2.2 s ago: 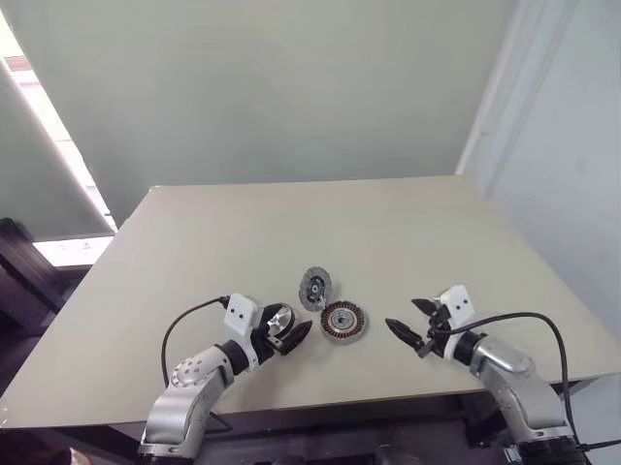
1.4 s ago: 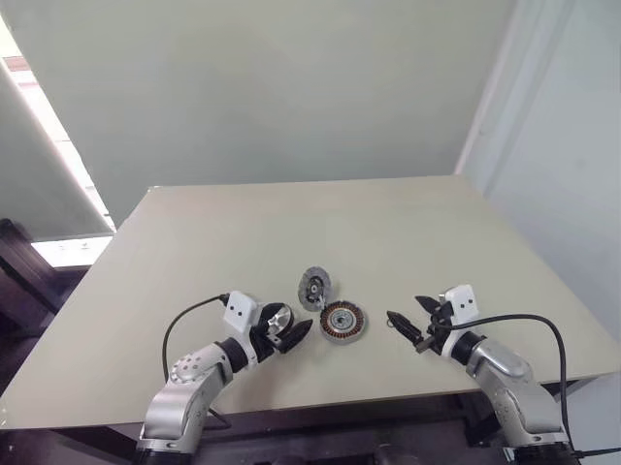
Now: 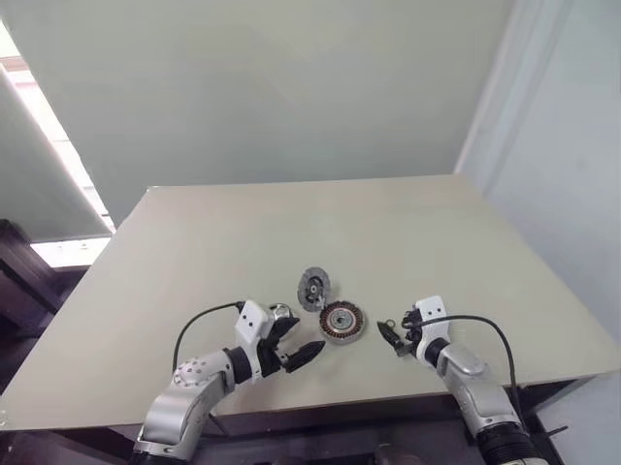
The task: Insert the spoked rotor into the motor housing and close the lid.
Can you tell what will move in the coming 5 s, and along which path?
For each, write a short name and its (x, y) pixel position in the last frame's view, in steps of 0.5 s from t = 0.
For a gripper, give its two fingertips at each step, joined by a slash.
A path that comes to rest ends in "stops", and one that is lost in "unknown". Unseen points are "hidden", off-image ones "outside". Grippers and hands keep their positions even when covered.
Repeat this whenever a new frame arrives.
small dark ring: (390, 323) (390, 323) (390, 322) (384, 317) (352, 304) (344, 310) (341, 314) (339, 319) stops
right gripper: (377, 322)/(406, 314) (376, 325)/(399, 319) (385, 324)/(391, 320) (380, 317)/(386, 314) (349, 305)/(354, 301) (341, 311)/(346, 307) (338, 316)/(343, 312) (336, 321)/(341, 317) stops

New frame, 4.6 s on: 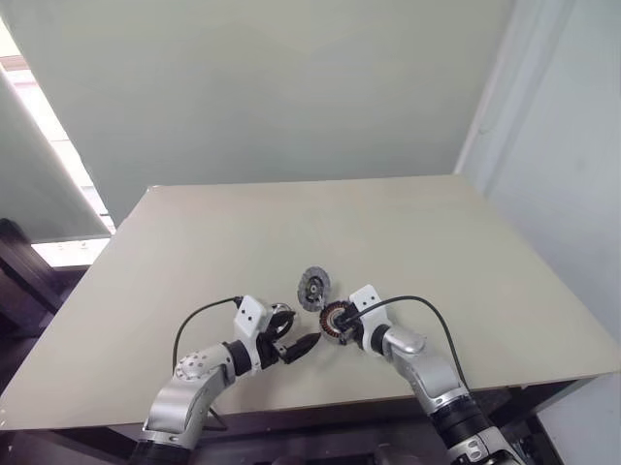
right gripper: (335, 321)/(340, 317) (336, 320)/(341, 316) (337, 320)/(342, 316) (336, 320)/(341, 316) (334, 320)/(339, 316) (334, 320)/(339, 315) (337, 318)/(342, 313) (337, 320)/(343, 314) (340, 313)/(345, 307) (347, 307)/(351, 302) (352, 314)/(357, 309)

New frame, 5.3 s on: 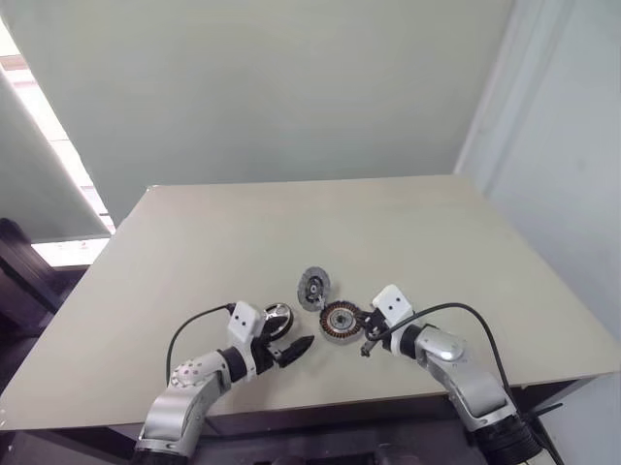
left gripper: (287, 318)/(314, 336) (286, 320)/(313, 338) (285, 321)/(312, 339) (285, 320)/(312, 338) (285, 321)/(312, 339) (281, 327)/(309, 343) (274, 332)/(302, 343) (286, 335)/(293, 336) (273, 313)/(275, 322) (267, 310)/(269, 317) (257, 313)/(259, 319)
right gripper: (355, 319)/(360, 314) (354, 325)/(359, 319) (353, 335)/(360, 321) (350, 358)/(362, 316) (347, 358)/(355, 314) (339, 349)/(349, 314) (335, 324)/(339, 318) (336, 317)/(340, 312) stops

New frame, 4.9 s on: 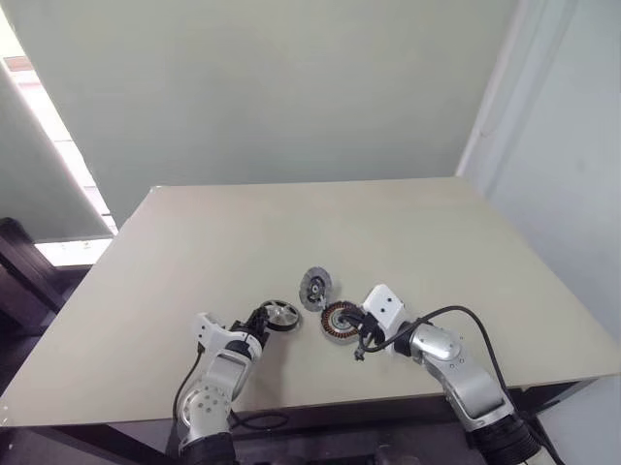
spoked rotor: (278, 316) (256, 331) (274, 324) (295, 314) (317, 312) (334, 308) (338, 313) (339, 315) stops
left gripper: (262, 309)/(264, 316) (236, 326)/(239, 333) (252, 316)/(254, 324) (274, 304)/(276, 312) (297, 301)/(299, 309) (314, 297)/(316, 305) (322, 302)/(324, 309) (323, 304)/(325, 311) (322, 293)/(334, 292) (347, 276)/(358, 276) (308, 285)/(336, 294)
right gripper: (340, 316)/(343, 311) (343, 313)/(347, 309) (358, 321)/(361, 317) (369, 323)/(373, 319) (371, 324)/(374, 321) (371, 327)/(374, 324) (370, 326)/(373, 323) (370, 327)/(374, 324) (369, 327)/(373, 324) (366, 327)/(369, 324) (357, 308)/(361, 304)

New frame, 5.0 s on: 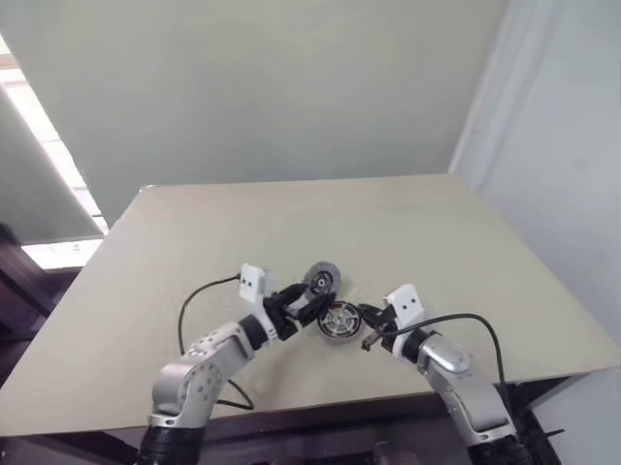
spoked rotor: (340, 320) (340, 320) (339, 320) (338, 320) (337, 320) (337, 320) (341, 321) (337, 325) (326, 340) stops
motor housing with copper coils: (340, 323) (340, 323) (340, 323) (339, 323) (338, 323) (338, 323) (341, 323) (337, 327) (326, 343) stops
round grey motor lid: (322, 283) (322, 283) (322, 283) (322, 283) (321, 283) (321, 283) (328, 281) (335, 284) (330, 298) stops
left gripper: (308, 285)/(336, 294) (288, 297)/(316, 309) (284, 299)/(312, 312) (281, 308)/(309, 320) (278, 315)/(306, 327) (277, 319)/(305, 331) (278, 319)/(307, 331) (279, 317)/(307, 329) (272, 310)/(301, 318) (264, 308)/(293, 315) (263, 315)/(292, 324)
right gripper: (357, 308)/(361, 304) (341, 311)/(344, 307) (336, 325)/(340, 320) (337, 336)/(341, 320) (340, 352)/(344, 320) (340, 359)/(347, 320) (336, 346)/(353, 324) (328, 343)/(350, 320) (311, 349)/(338, 326) (309, 353)/(331, 327) (329, 374)/(337, 330)

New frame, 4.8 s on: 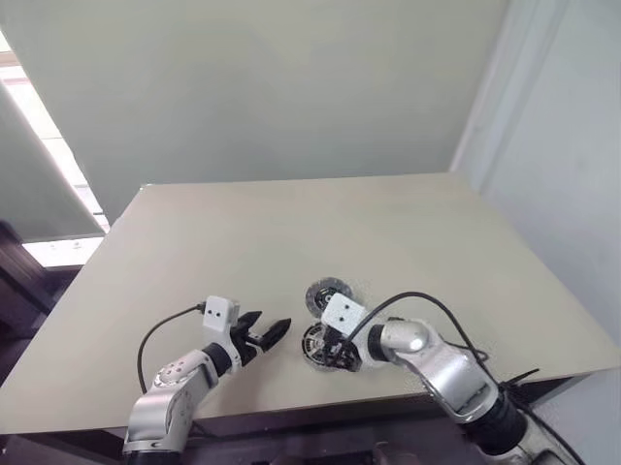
spoked rotor: (324, 344) (324, 344) (328, 341) (332, 339) (331, 336) hidden hidden (331, 335) (331, 335) (336, 331) (338, 328)
motor housing with copper coils: (324, 347) (324, 347) (328, 344) (332, 341) (331, 339) hidden hidden (331, 338) (331, 338) (336, 333) (338, 330)
round grey motor lid: (329, 298) (328, 298) (343, 301) (358, 304) (357, 301) (359, 300) (358, 300) (358, 300) (358, 300) (372, 310) (381, 315)
left gripper: (262, 312)/(291, 319) (265, 321)/(293, 331) stops
right gripper: (324, 362)/(337, 326) (336, 390)/(339, 335) (337, 379)/(343, 334) (338, 368)/(347, 333) (328, 362)/(341, 328) (322, 360)/(338, 325) (337, 369)/(345, 326) (349, 378)/(351, 328) (347, 372)/(351, 329) (347, 358)/(353, 329) (346, 353)/(354, 328)

